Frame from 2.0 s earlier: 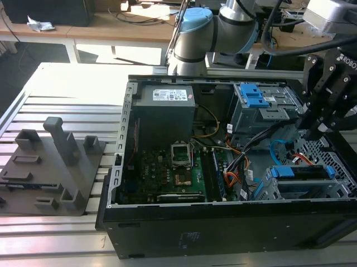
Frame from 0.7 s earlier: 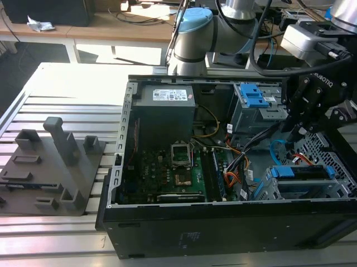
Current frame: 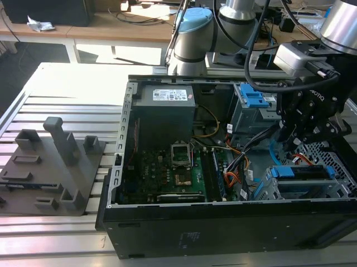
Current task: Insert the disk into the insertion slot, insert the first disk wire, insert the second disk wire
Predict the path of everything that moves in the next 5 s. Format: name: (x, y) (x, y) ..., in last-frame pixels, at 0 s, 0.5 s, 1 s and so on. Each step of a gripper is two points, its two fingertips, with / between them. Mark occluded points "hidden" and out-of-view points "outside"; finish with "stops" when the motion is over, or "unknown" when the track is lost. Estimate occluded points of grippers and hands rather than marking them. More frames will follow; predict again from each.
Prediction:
blue SATA cable: (274, 152) (274, 152) (274, 152) (275, 154) (276, 155) (278, 156) (281, 156) stops
gripper: (283, 141)/(290, 149) (284, 142)/(290, 149) (285, 143)/(289, 148) (288, 149)/(292, 154) (292, 156)/(296, 161) (296, 161)/(300, 166) (303, 163)/(307, 167) (303, 162)/(308, 168) (304, 164)/(307, 166) stops

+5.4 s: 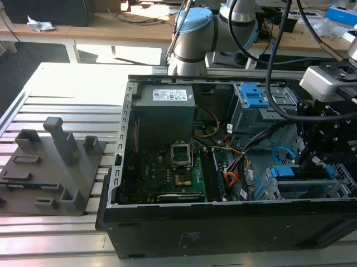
gripper: (305, 162)/(308, 165) (307, 166)/(310, 169) (309, 170)/(312, 173) (309, 169)/(311, 173) (306, 165)/(309, 169) (307, 164)/(309, 167) (308, 162)/(310, 165) stops

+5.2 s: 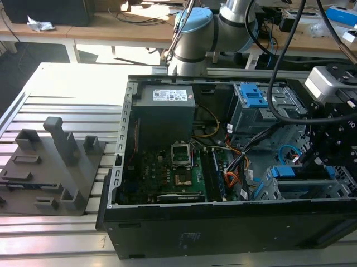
gripper: (309, 162)/(311, 165) (309, 162)/(311, 165) (309, 164)/(311, 167) (310, 166)/(311, 169) (309, 167)/(311, 170) (309, 166)/(311, 170) (313, 158)/(317, 165) (321, 152)/(323, 155) (329, 144)/(329, 144) (331, 142)/(331, 142) (331, 142)/(331, 142)

